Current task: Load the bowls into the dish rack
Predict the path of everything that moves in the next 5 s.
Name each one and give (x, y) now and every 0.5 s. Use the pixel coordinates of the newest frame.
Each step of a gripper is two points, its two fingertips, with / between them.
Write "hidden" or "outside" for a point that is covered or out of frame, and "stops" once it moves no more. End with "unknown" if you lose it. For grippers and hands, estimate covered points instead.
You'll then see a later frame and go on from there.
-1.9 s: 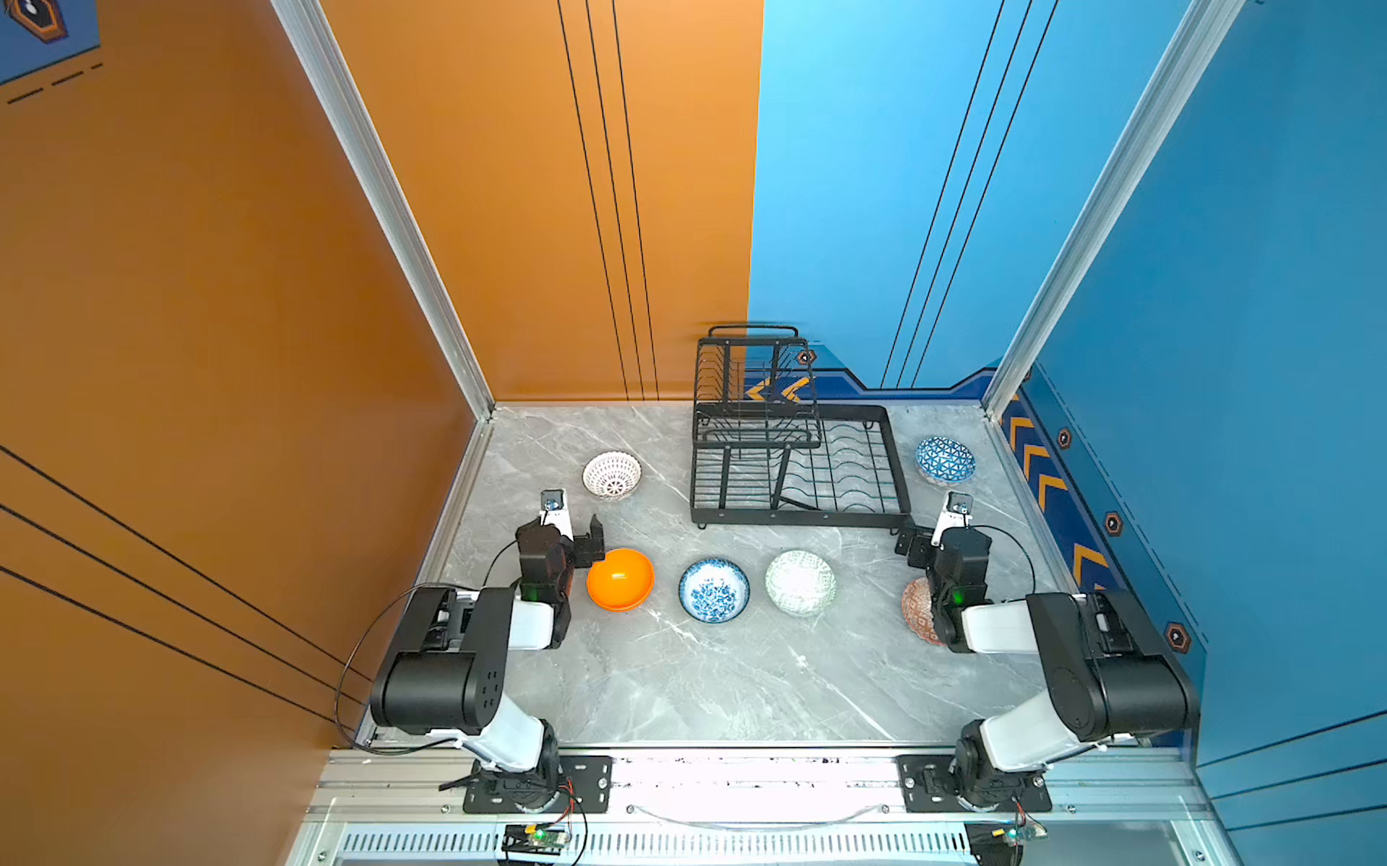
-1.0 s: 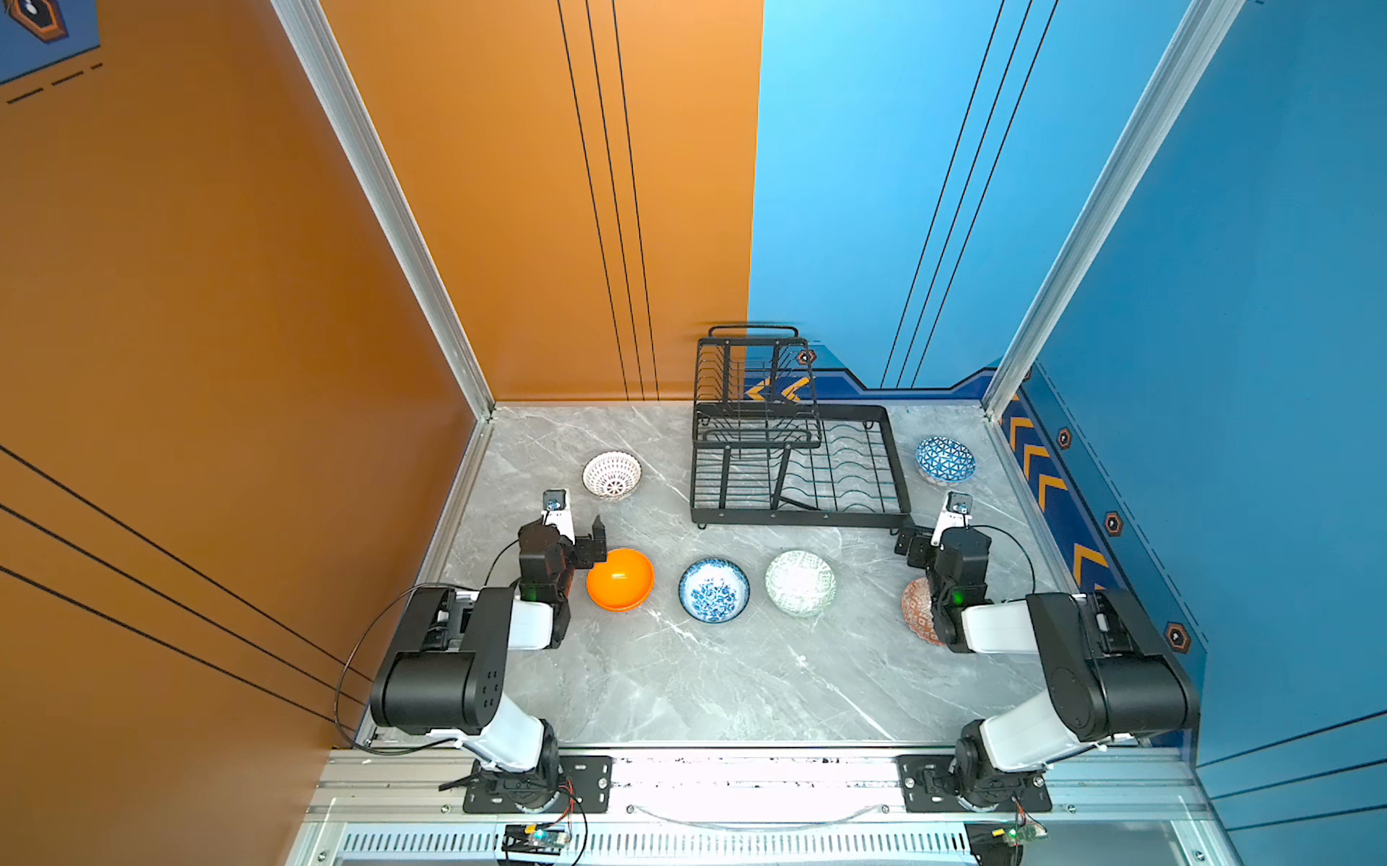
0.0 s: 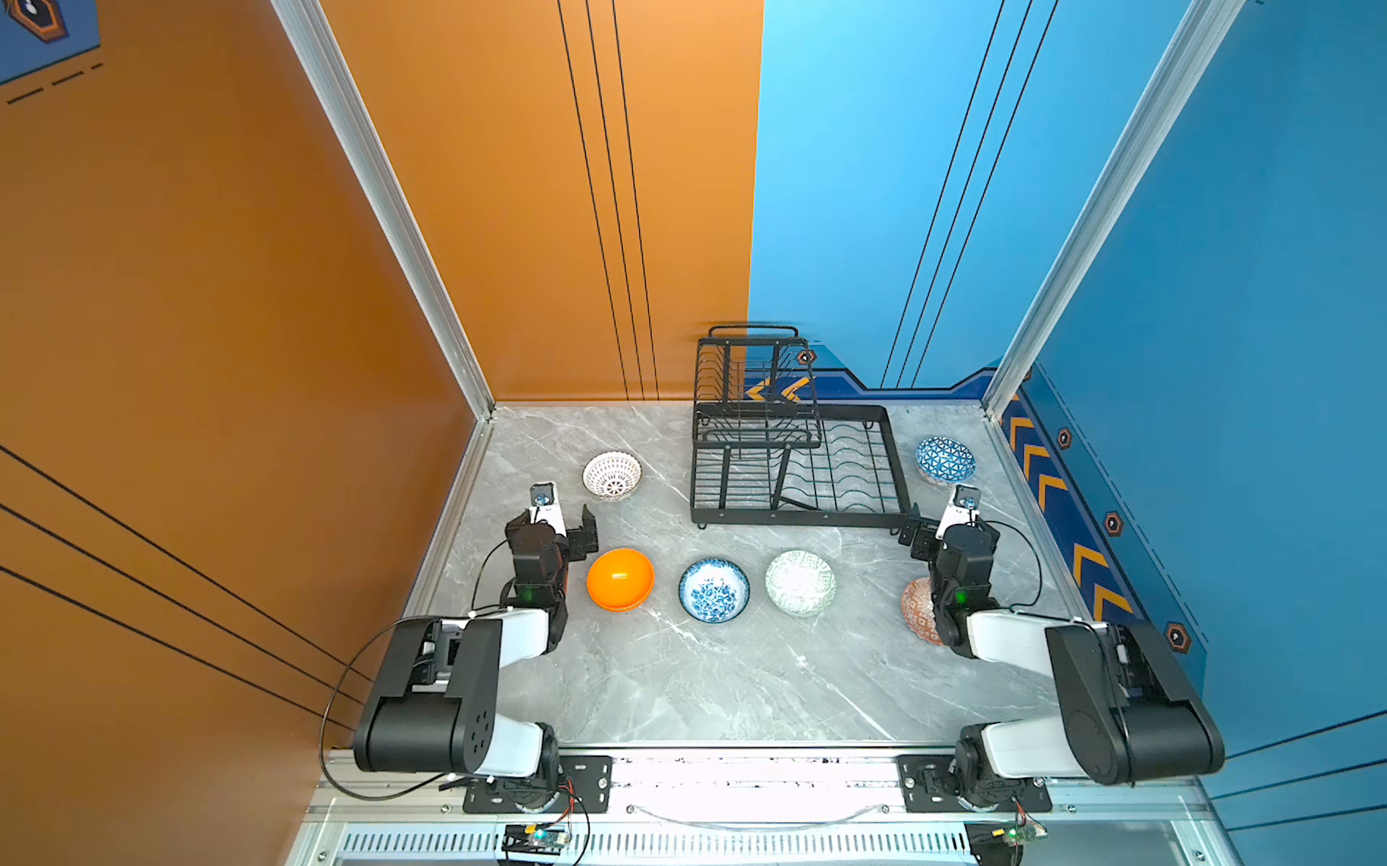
robot's left gripper: (532, 513)/(585, 509) (511, 518)/(568, 507) (527, 511)/(584, 503) (575, 503)/(633, 507) (679, 510)/(727, 543) (726, 518)/(766, 558) (724, 524)/(769, 560) (722, 540)/(771, 573) (718, 549)/(767, 578) (720, 551)/(769, 579) (736, 544)/(784, 571)
robot's right gripper: (915, 507)/(972, 519) (956, 505)/(1014, 533) (947, 510)/(1002, 538) (898, 504)/(956, 518) (847, 528)/(904, 528) (824, 559)/(872, 555) (815, 568)/(849, 564) (815, 570)/(836, 568) (818, 568)/(825, 567) (820, 565)/(823, 564) (833, 557)/(835, 556)

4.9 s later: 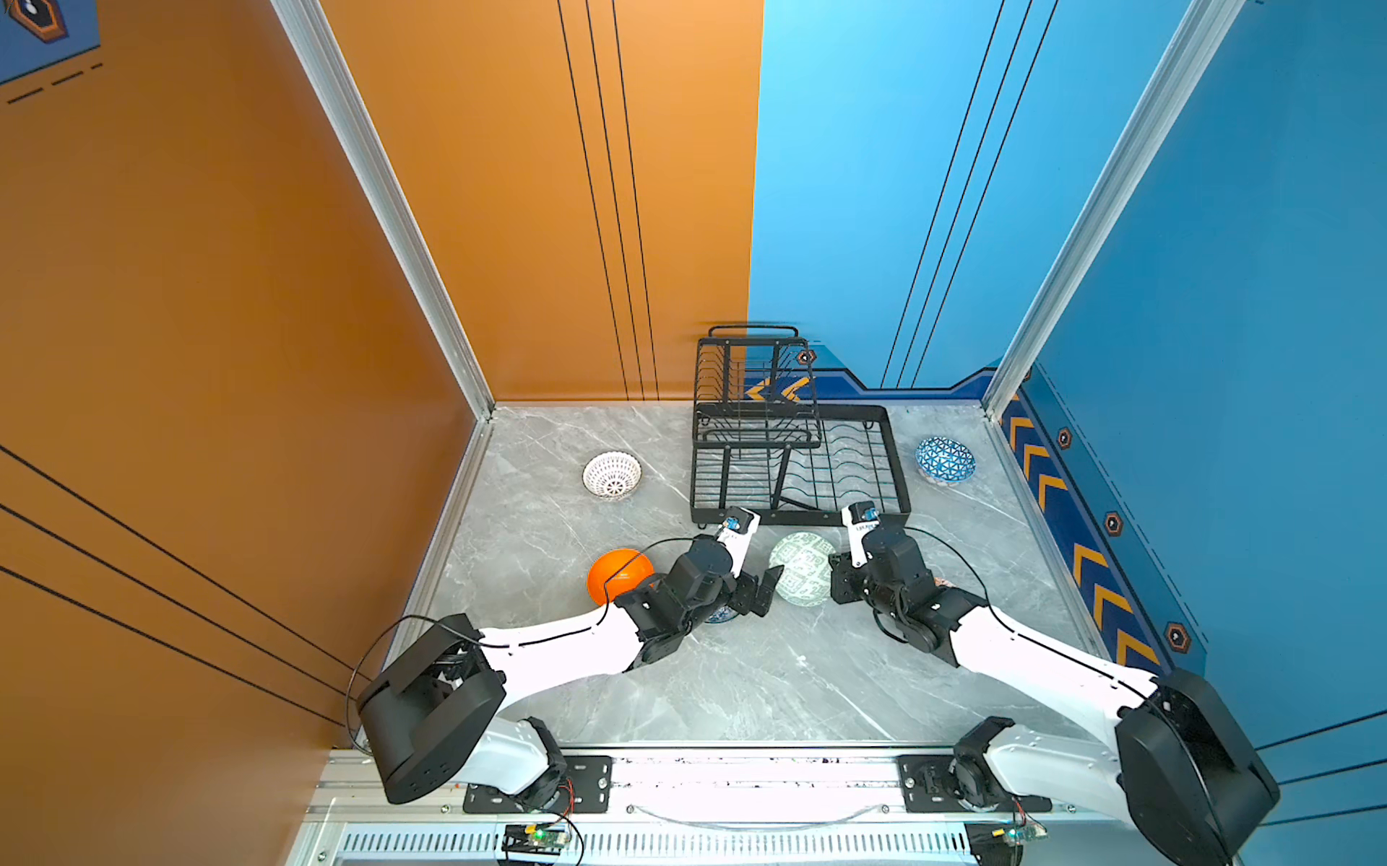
pale green patterned bowl: (804, 567) (812, 564) (809, 567) (803, 567) (774, 548) (769, 524) (782, 522) (782, 524) (780, 518) (778, 512) (776, 507)
robot's left gripper: (733, 543)/(781, 570) (743, 544)/(791, 570) (753, 547)/(791, 563) (778, 548)/(784, 550) (743, 539)/(750, 540) (738, 508)/(745, 509) (755, 508)/(762, 510) (757, 509)/(764, 512) (750, 489)/(758, 491) stops
robot's right gripper: (830, 559)/(833, 559) (840, 553)/(842, 553) (837, 554)/(840, 553) (832, 553)/(835, 552) (829, 527)/(870, 523) (797, 521)/(844, 524) (774, 506)/(809, 517) (792, 477)/(810, 496) (794, 493)/(806, 513) (784, 492)/(794, 510) (772, 478)/(775, 488)

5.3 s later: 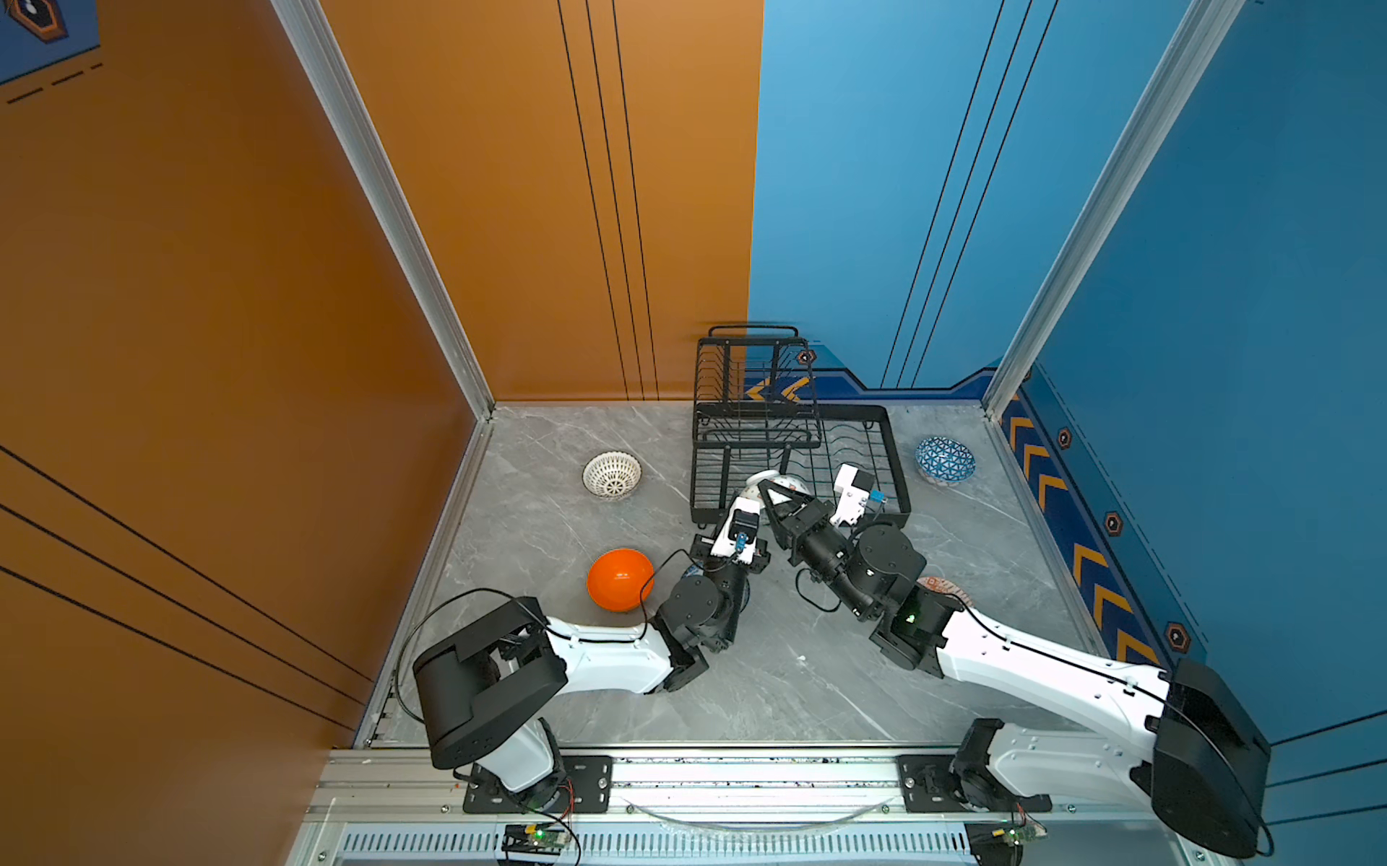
pale green patterned bowl: (776, 496) (800, 491) (921, 470) (872, 449) (860, 402) (828, 414) (796, 415) stops
robot's left gripper: (740, 493)/(748, 495) (716, 493)/(779, 513) (715, 490)/(781, 516) (707, 408)/(770, 427) (707, 419)/(768, 434) (689, 409)/(749, 423) (690, 404)/(749, 419) (686, 406)/(744, 422) (684, 409)/(741, 425) stops
robot's right gripper: (762, 484)/(763, 486) (791, 480)/(792, 482) (913, 456)/(913, 458) (874, 415)/(874, 418) (861, 381)/(862, 383) (819, 388)/(820, 390) (793, 395)/(794, 397) (785, 392)/(786, 393) (780, 393)/(780, 395) (778, 397)/(778, 399) (783, 405)/(783, 407)

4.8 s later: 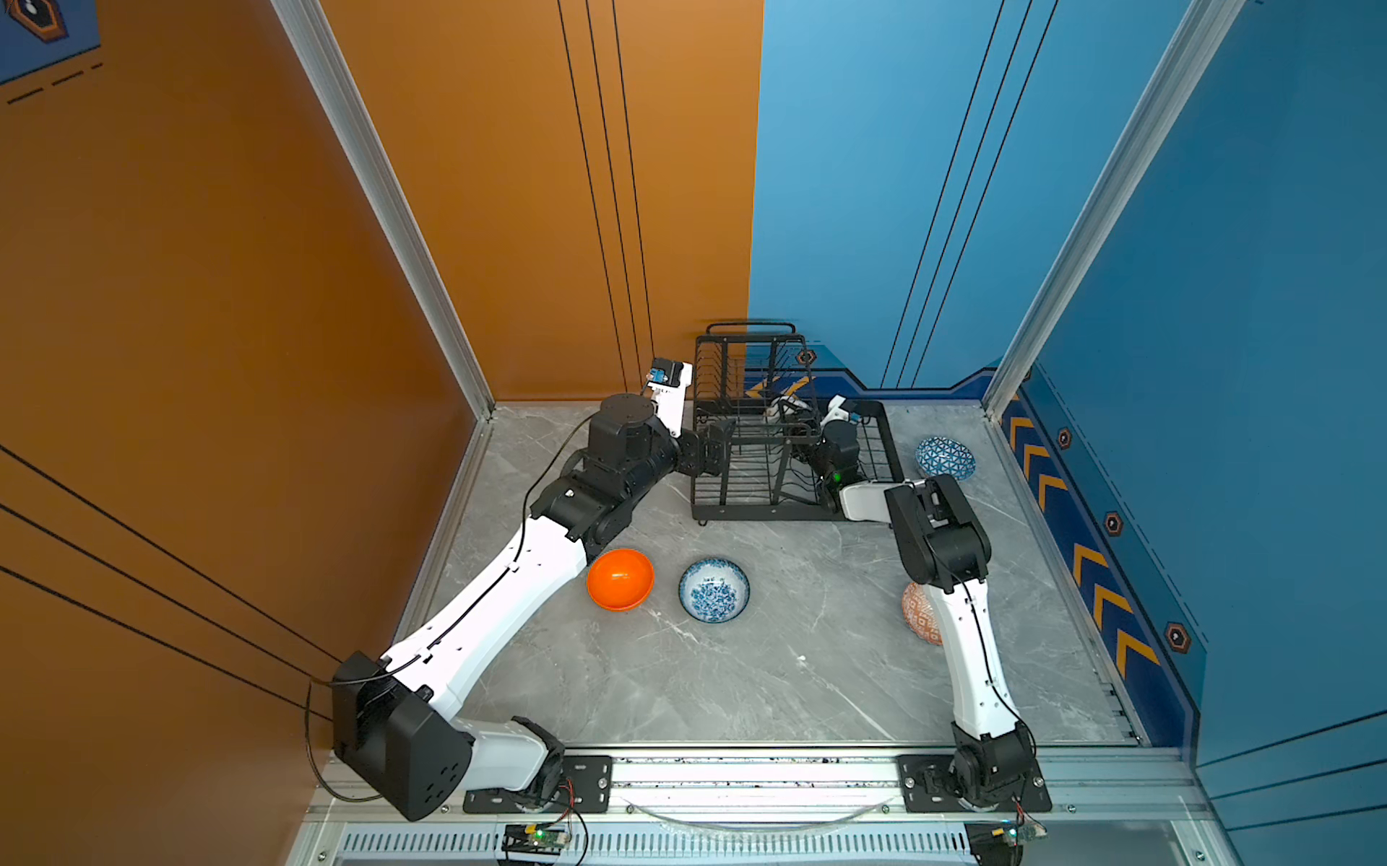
robot's left gripper: (677, 408)/(732, 423) (677, 409)/(733, 424) (678, 404)/(734, 419) (680, 400)/(736, 414) (681, 397)/(736, 410) (662, 403)/(718, 412) (605, 416)/(662, 406) (557, 464)/(599, 429) (566, 499)/(602, 461) (587, 507)/(610, 483) (596, 504)/(609, 493)
robot's right gripper: (780, 402)/(780, 404) (784, 405)/(785, 408) (783, 408)/(784, 416) (787, 404)/(789, 413) (791, 400)/(793, 412) (806, 389)/(807, 407) (825, 394)/(828, 424) (863, 380)/(880, 420) (888, 356)/(923, 393) (862, 370)/(902, 402) (860, 371)/(901, 403)

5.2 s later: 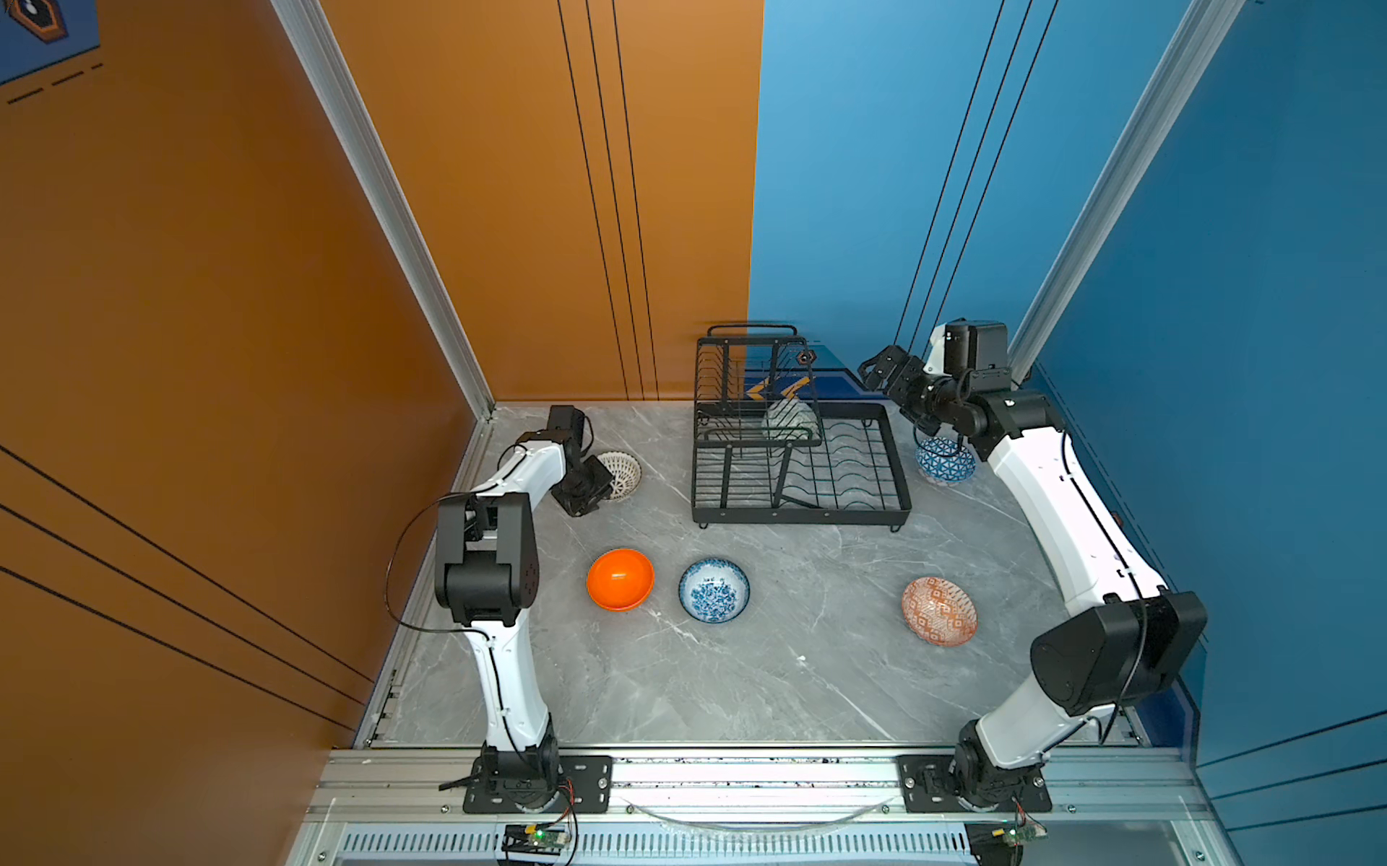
white bowl with dark lattice pattern: (611, 474) (620, 478) (622, 447) (611, 377) (687, 307) (741, 312) (752, 306) (765, 312) stops
robot's left gripper: (597, 506)/(607, 497) (602, 501)/(604, 499) (602, 478)/(604, 476) (591, 397)/(594, 395) (657, 319)/(661, 318) (704, 313)/(707, 313) (712, 307)/(716, 307) (728, 308)/(732, 309) (730, 318)/(734, 319) stops
robot's right gripper: (861, 368)/(901, 401) (854, 358)/(894, 390) (845, 350)/(885, 381) (843, 344)/(883, 376) (846, 300)/(874, 343) (829, 256)/(833, 312) (791, 263)/(787, 310) (778, 267)/(772, 304) (767, 273)/(762, 299) (757, 291)/(757, 295) (759, 290)/(758, 294)

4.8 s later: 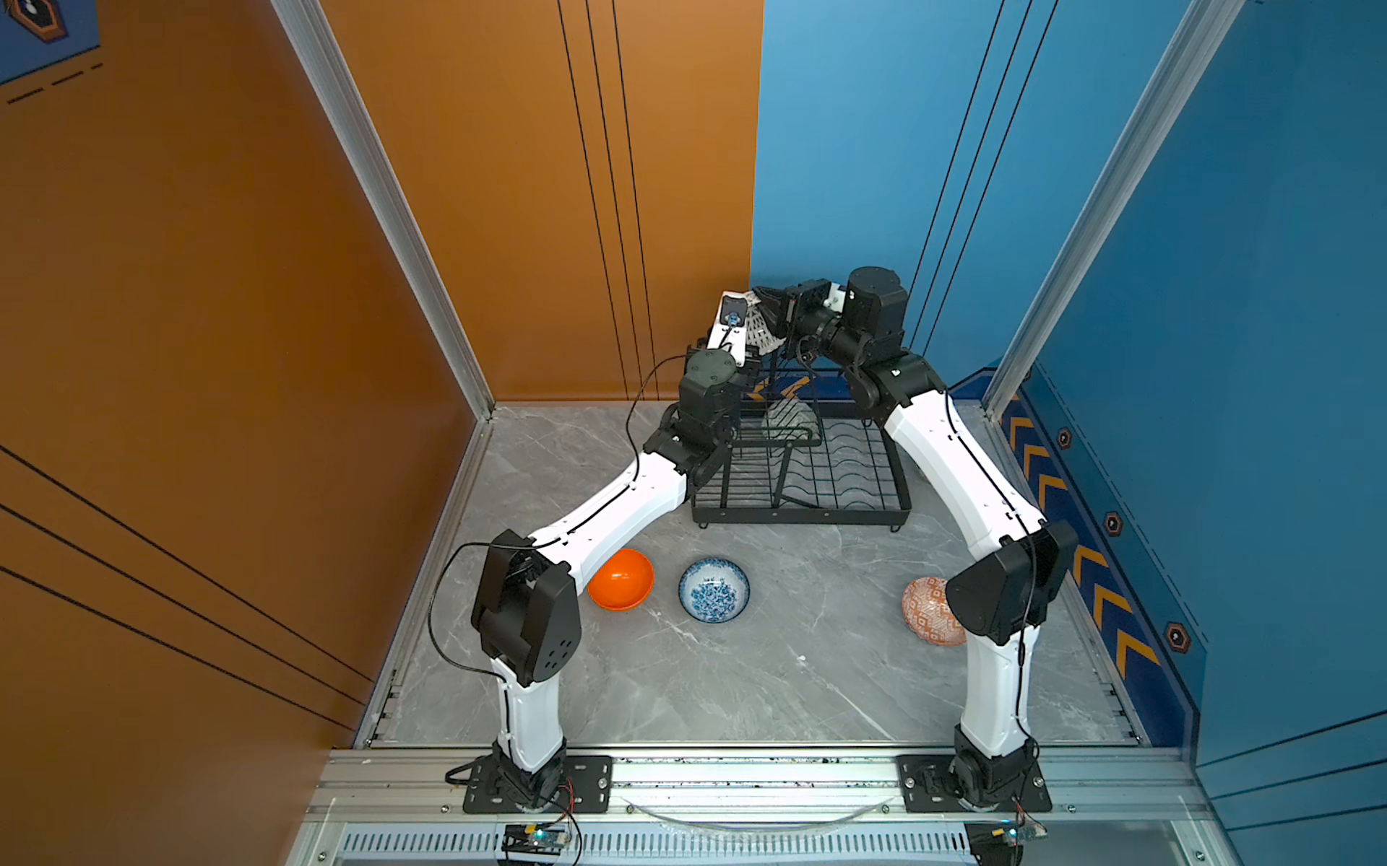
white bowl with dark lattice pattern: (761, 323) (767, 316) (810, 322) (867, 349) (863, 396) (832, 422) (803, 433) (793, 435) (789, 436) stops
robot's left gripper: (725, 322)/(729, 322) (696, 308)/(755, 316) (696, 308)/(762, 318) (721, 322)/(781, 331) (732, 339)/(788, 344) (725, 359)/(780, 363) (711, 361)/(766, 363) stops
robot's right gripper: (757, 291)/(756, 295) (771, 286)/(770, 290) (805, 277)/(804, 281) (880, 323)/(879, 326) (868, 377)/(868, 381) (830, 402)/(830, 405) (799, 421)/(799, 424) (788, 418)/(788, 421) stops

